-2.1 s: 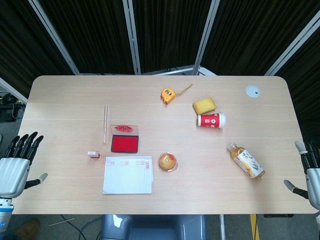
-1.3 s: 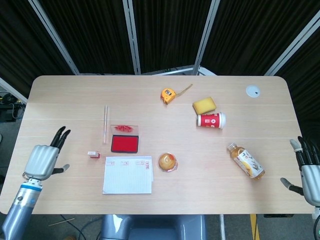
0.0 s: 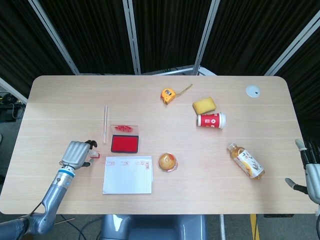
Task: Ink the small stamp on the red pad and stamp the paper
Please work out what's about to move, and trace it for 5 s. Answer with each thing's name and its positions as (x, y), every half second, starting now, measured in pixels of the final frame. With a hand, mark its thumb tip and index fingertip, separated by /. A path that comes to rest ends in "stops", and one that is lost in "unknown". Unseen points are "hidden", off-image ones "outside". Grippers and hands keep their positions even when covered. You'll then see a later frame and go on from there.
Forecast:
small white and red stamp: (94, 155) (94, 155) (94, 155) (94, 155) (96, 152) (116, 139) (122, 138) (122, 142) stops
left robot hand: (93, 159)/(96, 146) (93, 156)/(95, 146) (94, 155)/(95, 148) (94, 155)/(95, 151) (96, 154)/(97, 148) (115, 141)/(116, 134) (122, 141)/(123, 134) (123, 144)/(124, 137) stops
right robot hand: (286, 179)/(297, 140) (286, 179)/(296, 140) (286, 179)/(297, 140) (287, 179)/(298, 140) (287, 179)/(298, 140) (290, 175)/(303, 137) (296, 173)/(311, 135) (299, 173)/(314, 135) (300, 173)/(316, 135) stops

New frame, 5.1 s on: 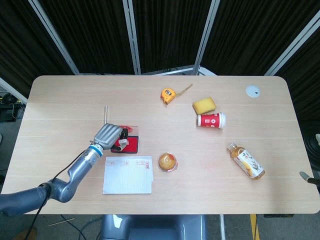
small white and red stamp: (123, 142) (125, 161) (131, 167) (135, 166) (136, 167) (137, 167) (137, 167) (136, 167) (137, 160) (118, 146) (100, 148)
left robot hand: (125, 145)/(126, 138) (125, 163)/(127, 157) (131, 170)/(133, 164) (135, 168)/(138, 162) (137, 169)/(139, 163) (138, 170)/(139, 163) (138, 170)/(139, 163) (137, 170)/(139, 163) (138, 163)/(139, 155) (119, 149)/(119, 142) (101, 150)/(101, 144)

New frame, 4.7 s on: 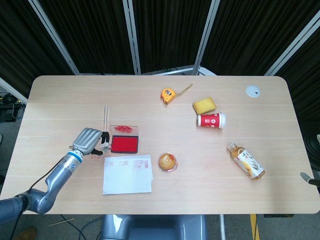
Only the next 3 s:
small white and red stamp: (106, 145) (97, 149) (100, 151) stops
left robot hand: (107, 149)/(107, 142) (97, 151)/(97, 145) (98, 154)/(99, 148) (98, 158)/(102, 145) (88, 154)/(94, 128) (67, 162)/(66, 127) (61, 166)/(60, 130)

